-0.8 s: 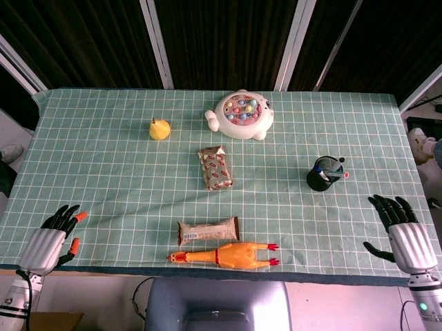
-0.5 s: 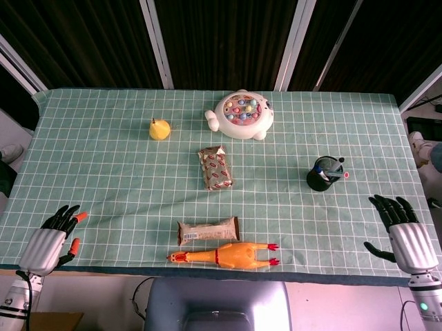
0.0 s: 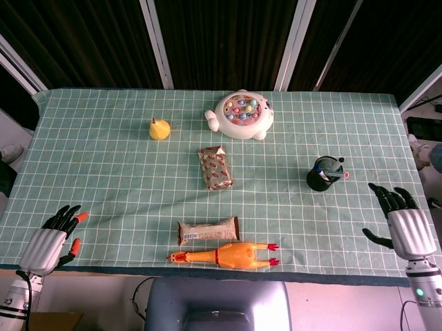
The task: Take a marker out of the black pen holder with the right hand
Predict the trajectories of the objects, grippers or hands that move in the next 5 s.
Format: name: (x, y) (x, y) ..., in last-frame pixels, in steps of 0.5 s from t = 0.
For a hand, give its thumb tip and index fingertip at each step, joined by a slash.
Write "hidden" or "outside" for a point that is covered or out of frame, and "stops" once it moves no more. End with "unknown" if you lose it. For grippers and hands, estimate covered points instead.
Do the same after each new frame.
blue-capped marker: (323, 175) (323, 175) (323, 175) (323, 175) (323, 175) (324, 175) (325, 173) (317, 167) (304, 165) (296, 170) (287, 171)
right robot hand: (363, 230)/(369, 184) (345, 202)/(349, 171) (330, 181)/(329, 164) (322, 172)/(316, 165) (321, 171)/(316, 165) (322, 173)/(317, 167) (323, 172)/(317, 167) (312, 168)/(307, 162) (296, 168)/(293, 161) (287, 172)/(284, 164) (290, 179)/(282, 143)

